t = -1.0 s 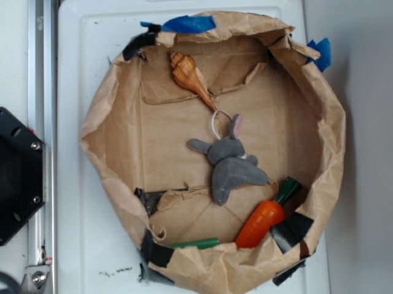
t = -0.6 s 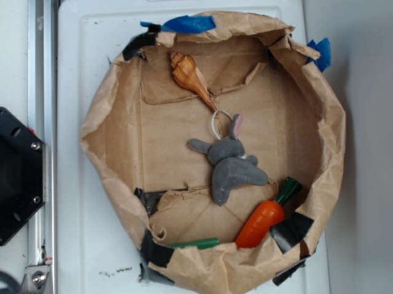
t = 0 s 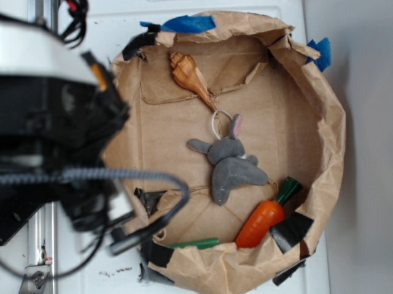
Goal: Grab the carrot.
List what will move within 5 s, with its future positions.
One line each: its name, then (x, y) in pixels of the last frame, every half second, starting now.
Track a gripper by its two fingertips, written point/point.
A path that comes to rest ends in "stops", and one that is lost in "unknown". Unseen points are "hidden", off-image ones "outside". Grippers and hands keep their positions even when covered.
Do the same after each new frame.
gray plush bunny: (230, 164) (230, 164) (230, 164) (230, 164) (230, 164) (227, 160) (226, 159) (226, 159) (226, 159) (235, 156) (250, 151)
robot's right gripper: (82, 113)/(117, 193) (114, 101)/(163, 168) (125, 98)/(172, 162) (190, 102)/(230, 153) (217, 128)/(261, 169) (183, 149)/(226, 191) (192, 161)/(235, 199) (203, 179)/(248, 216) (202, 204)/(247, 245) (222, 204)/(266, 244) (238, 196)/(276, 237)

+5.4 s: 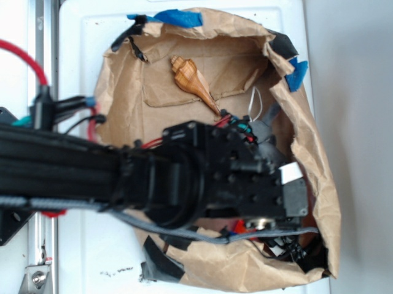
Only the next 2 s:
orange toy carrot: (263, 208) (237, 197) (217, 164) (198, 135) (186, 118)
gray plush bunny: (262, 147) (253, 137) (257, 135) stops
green block: hidden (176, 230) (171, 228) (187, 235) (196, 239)
robot's right gripper: (245, 196)/(281, 237) (238, 192)/(261, 223) (212, 139)/(228, 177) (187, 100)/(204, 145) (195, 114)/(211, 162)

